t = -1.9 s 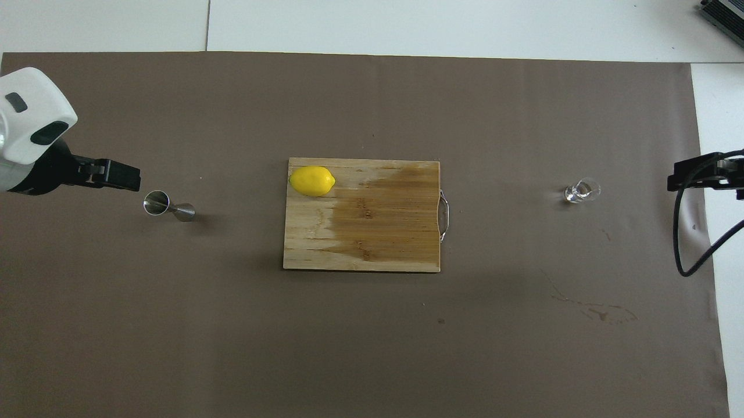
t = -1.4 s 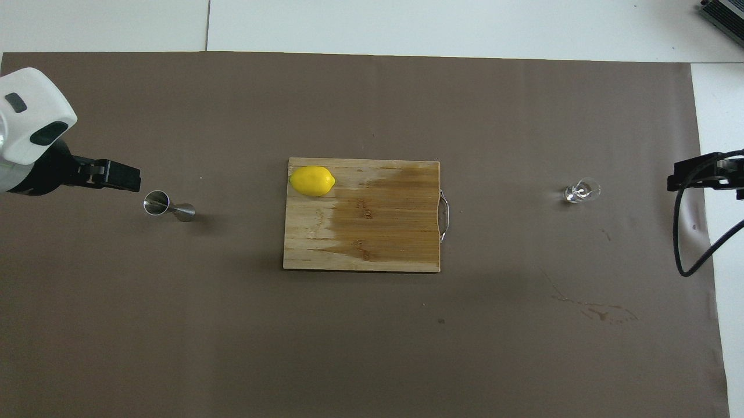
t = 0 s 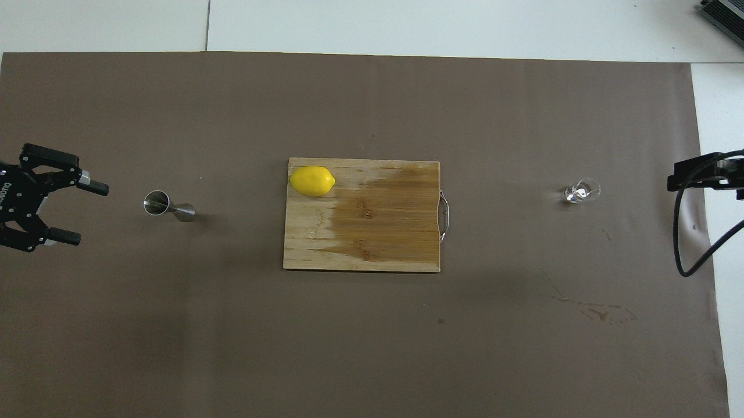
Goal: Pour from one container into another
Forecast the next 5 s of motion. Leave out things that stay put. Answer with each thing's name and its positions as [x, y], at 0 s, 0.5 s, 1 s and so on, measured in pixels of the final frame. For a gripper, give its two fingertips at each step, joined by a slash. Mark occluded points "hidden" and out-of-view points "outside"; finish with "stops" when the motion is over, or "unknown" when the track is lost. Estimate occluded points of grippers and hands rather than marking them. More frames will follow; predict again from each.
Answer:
robot's left gripper: [103, 192]/[76, 237] [105, 180]/[85, 237] [107, 178]/[90, 232] [104, 163]/[92, 218] [117, 164]/[105, 216] [132, 173]/[120, 219] [140, 167]/[134, 211] [150, 166]/[144, 209] [157, 171]/[150, 213] [161, 174]/[153, 216] [164, 176]/[156, 219]

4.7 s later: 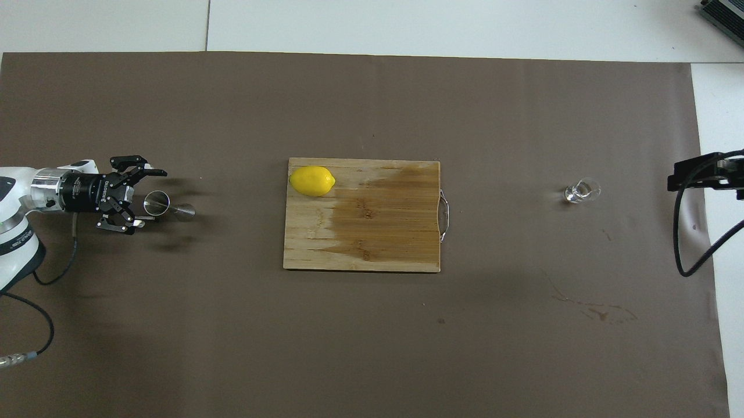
steel jigger: [169, 207] [169, 207] [169, 207] [169, 207] [169, 207] [169, 206] [169, 206] [171, 204] [190, 192] [226, 173] [283, 178]
robot's left gripper: [163, 174]/[155, 217] [164, 178]/[157, 221] [164, 180]/[156, 223] [163, 180]/[155, 223] [165, 182]/[158, 221] [167, 188]/[162, 216] [167, 190]/[163, 213] [169, 189]/[165, 212] [185, 181]/[180, 205] [226, 155]/[222, 181] [286, 158]/[282, 184]

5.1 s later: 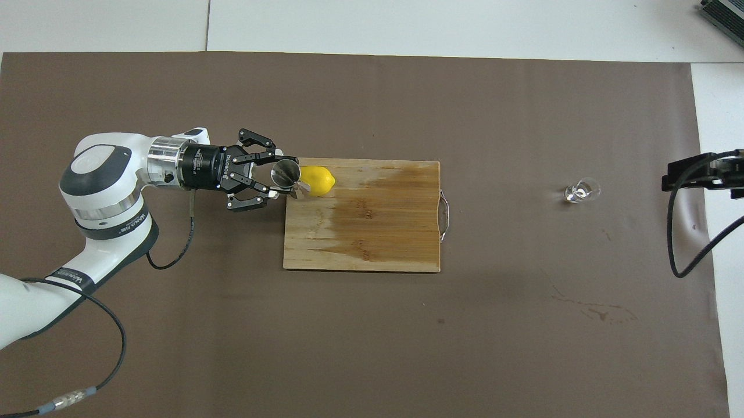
steel jigger: [291, 179] [332, 187] [356, 193] [365, 202] stops
robot's left gripper: [293, 160]/[289, 187] [337, 171]/[336, 197] [363, 175]/[364, 200] [369, 186]/[370, 210] [373, 190]/[374, 214] [372, 189]/[373, 213] [364, 179]/[366, 222] [361, 177]/[363, 221] [336, 163]/[339, 207] [305, 158]/[301, 205] [261, 159]/[242, 203]
robot's right gripper: [733, 190]/[668, 184] [733, 190]/[668, 184] [732, 200]/[667, 193] [734, 205]/[667, 198] [715, 194]/[654, 198] [684, 182]/[640, 205] [665, 192]/[640, 223] [640, 192]/[628, 226] [620, 174]/[612, 209] [594, 178]/[592, 216] [585, 179]/[583, 216]

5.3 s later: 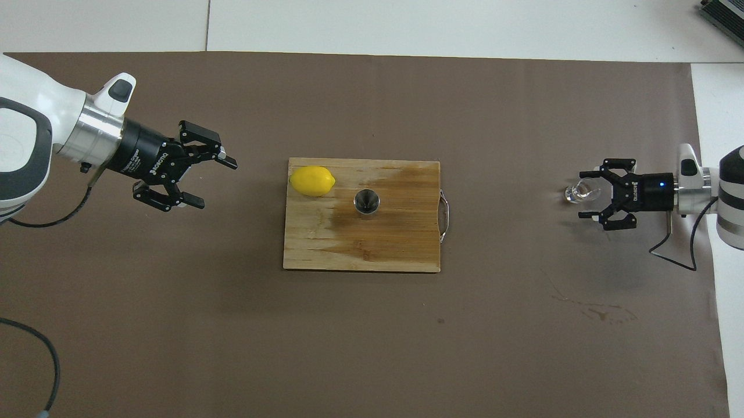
small clear glass: [581, 192] [581, 192] [582, 193] [582, 193] [575, 179] [556, 153] [481, 160] [430, 168] [409, 175] [388, 178] [385, 186]
robot's left gripper: [233, 165]/[203, 201] [208, 166]/[159, 177] [186, 166]/[133, 163] [142, 184]/[84, 174] [107, 207]/[46, 202] [91, 214]/[27, 215] [96, 201]/[33, 202] [97, 195]/[33, 194] stops
robot's right gripper: [579, 176]/[578, 212] [578, 177]/[576, 210] [577, 181]/[576, 207] [575, 184]/[574, 204] [576, 167]/[575, 187] [548, 141]/[547, 164] [478, 145]/[479, 170] [415, 161]/[416, 186] [411, 164]/[411, 188] [388, 167]/[386, 191] [384, 175]/[383, 199]

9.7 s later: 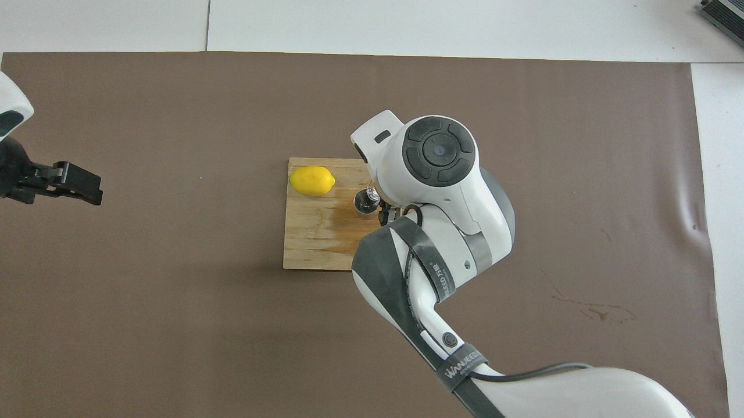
small clear glass: [378, 194] hidden hidden hidden hidden hidden hidden hidden hidden [385, 161] [457, 155]
robot's right gripper: [388, 176]/[384, 201] [387, 183]/[384, 208] [388, 184]/[385, 208] [387, 186]/[385, 210] [390, 186]/[388, 210] [385, 187]/[383, 211] [384, 187]/[383, 211] [384, 186]/[383, 210] [386, 178]/[384, 203] [386, 158]/[380, 182] [463, 139]/[457, 162]

